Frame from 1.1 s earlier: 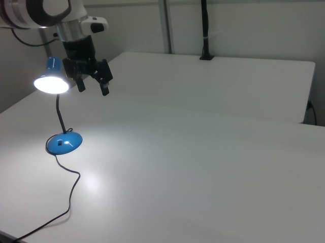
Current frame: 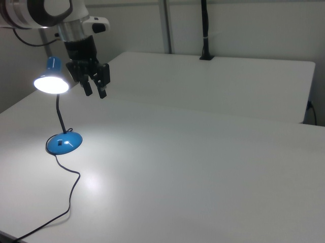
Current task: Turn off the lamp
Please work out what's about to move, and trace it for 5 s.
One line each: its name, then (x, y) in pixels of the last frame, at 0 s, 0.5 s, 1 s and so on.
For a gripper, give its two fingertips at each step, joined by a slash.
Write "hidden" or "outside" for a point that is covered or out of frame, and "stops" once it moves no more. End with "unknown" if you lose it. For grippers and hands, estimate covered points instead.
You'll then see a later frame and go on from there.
gripper: (104, 97)/(91, 95) (98, 97)/(98, 97) (97, 99)/(96, 99) (91, 119)/(91, 119) (72, 137)/(72, 137) (61, 140)/(61, 140) (61, 144)/(61, 144) (58, 143)/(58, 143) (59, 145)/(59, 145) (60, 146)/(60, 146) (66, 155)/(65, 155)

